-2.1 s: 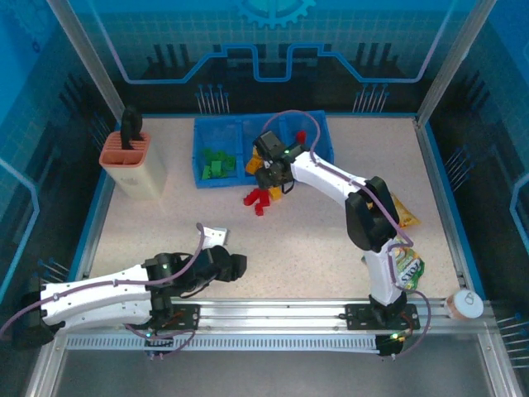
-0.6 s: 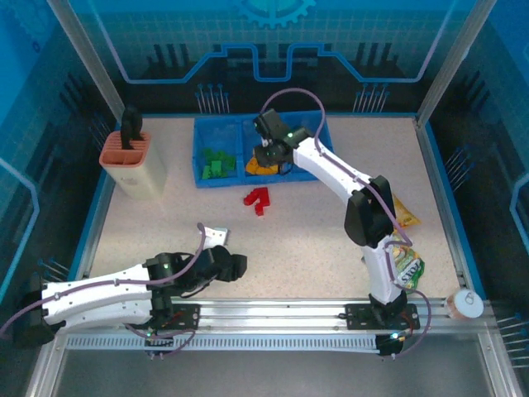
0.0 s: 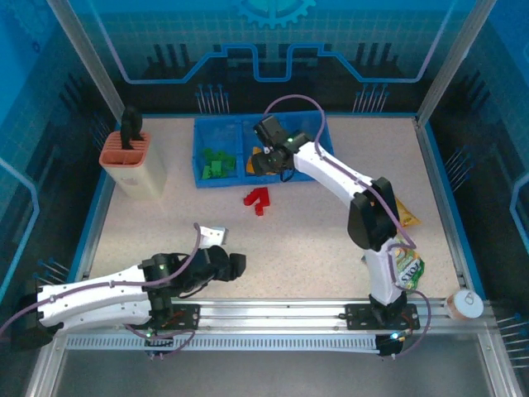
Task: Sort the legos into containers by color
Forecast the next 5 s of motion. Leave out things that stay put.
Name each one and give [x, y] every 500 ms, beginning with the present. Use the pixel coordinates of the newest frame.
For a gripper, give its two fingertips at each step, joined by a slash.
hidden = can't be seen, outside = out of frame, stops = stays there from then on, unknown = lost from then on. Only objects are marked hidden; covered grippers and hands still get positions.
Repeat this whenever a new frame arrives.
small red lego brick: [259, 209] [259, 209] hidden hidden hidden hidden hidden hidden [296, 159] stops
robot's left gripper: [220, 254]/[241, 258] [229, 239]/[252, 242] [248, 220]/[268, 221] [254, 211]/[269, 212] [256, 212]/[262, 212] [281, 176]/[287, 177] [300, 151]/[306, 152] [286, 150]/[308, 152] [250, 173]/[271, 174] [233, 203]/[252, 203] [241, 196]/[254, 197]
robot's right gripper: [260, 168]/[280, 163] [276, 179]/[297, 174] [301, 202]/[322, 199] [325, 214]/[345, 214] [327, 213]/[347, 214] [328, 226]/[347, 228] [328, 243]/[345, 245] [329, 244]/[346, 247] [328, 244]/[345, 247] [322, 245]/[339, 247] [323, 246]/[340, 248]

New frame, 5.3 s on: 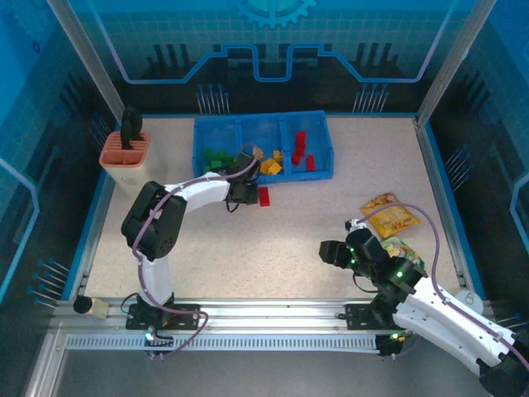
long red lego brick: hidden hidden [293, 146] hidden [303, 166] [306, 164] [306, 163] [306, 163] [306, 163] [306, 163] hidden
robot's left gripper: [245, 197]/[251, 197] [260, 175]/[266, 176] [291, 154]/[296, 154] [301, 150]/[307, 150] [300, 152]/[318, 157] [274, 139]/[294, 146] [215, 200]/[236, 204] [197, 233]/[216, 234] [194, 241]/[213, 241] stops
robot's right gripper: [323, 246]/[340, 248] [321, 245]/[338, 247] [326, 246]/[342, 248] [328, 251]/[344, 253] [327, 251]/[344, 253] [313, 240]/[333, 240] [270, 209]/[291, 206] [252, 201]/[270, 197] [257, 205]/[271, 202] [268, 204]/[276, 202] [302, 190]/[312, 189]

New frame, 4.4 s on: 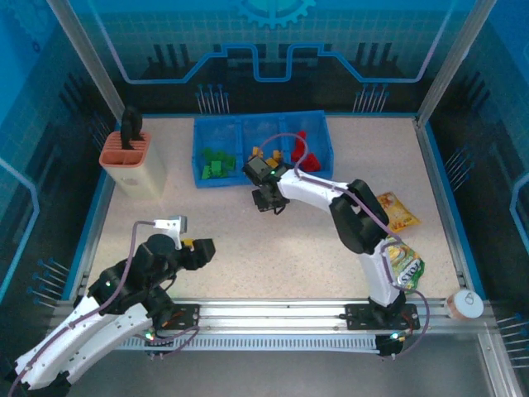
robot's left gripper: [194, 242]/[212, 242] [193, 240]/[212, 239] [198, 236]/[218, 236] [197, 236]/[217, 237] [194, 231]/[215, 232] [185, 210]/[216, 214] [176, 201]/[211, 207] [171, 212]/[204, 217] [171, 219]/[202, 224] [161, 217]/[193, 216] [156, 216]/[188, 212]
robot's right gripper: [265, 206]/[273, 203] [294, 195]/[303, 194] [298, 165]/[307, 165] [291, 163]/[306, 162] [296, 158]/[315, 157] [322, 169]/[353, 164] [356, 207]/[390, 205] [364, 216]/[398, 218] [359, 226]/[391, 225] [364, 216]/[397, 219] [374, 211]/[406, 220]

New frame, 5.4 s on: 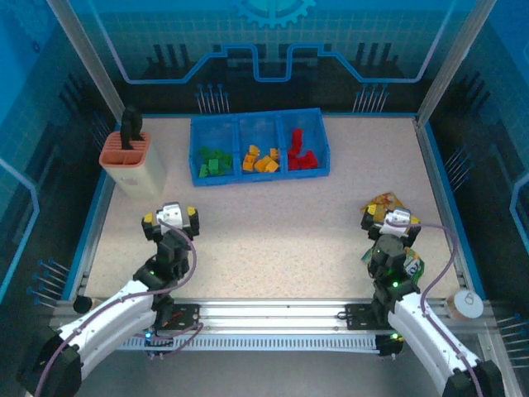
robot's left gripper: [153, 214]/[185, 208] [153, 209]/[185, 204] [154, 206]/[186, 201] [155, 204]/[187, 199] [154, 204]/[186, 198] [155, 204]/[187, 200] [157, 205]/[189, 201] [158, 203]/[189, 199] [157, 200]/[187, 195] [158, 196]/[189, 191] [169, 191]/[198, 190]
robot's right gripper: [377, 207]/[409, 216] [370, 203]/[402, 210] [364, 200]/[395, 206] [364, 195]/[395, 202] [367, 193]/[398, 200] [349, 190]/[379, 190] [340, 192]/[369, 188] stops

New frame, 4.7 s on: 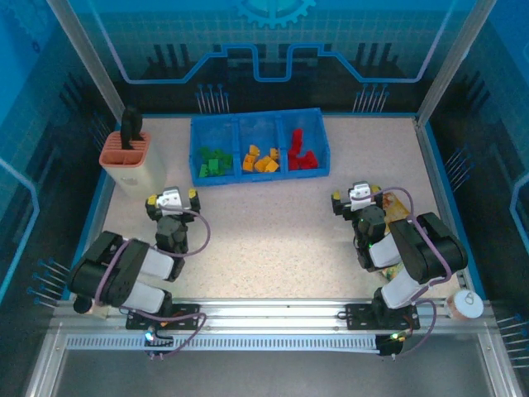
robot's left gripper: [157, 195]/[188, 190] [171, 190]/[200, 190] [172, 189]/[201, 190] [167, 181]/[195, 179] [170, 184]/[198, 183] [170, 184]/[198, 183] [168, 185]/[196, 183] [173, 184]/[201, 184] stops
robot's right gripper: [339, 191]/[369, 187] [339, 190]/[369, 186] [346, 182]/[375, 180] [346, 183]/[375, 182] [346, 183]/[375, 182] [346, 183]/[375, 182] [342, 185]/[371, 182] [337, 187]/[365, 182] stops

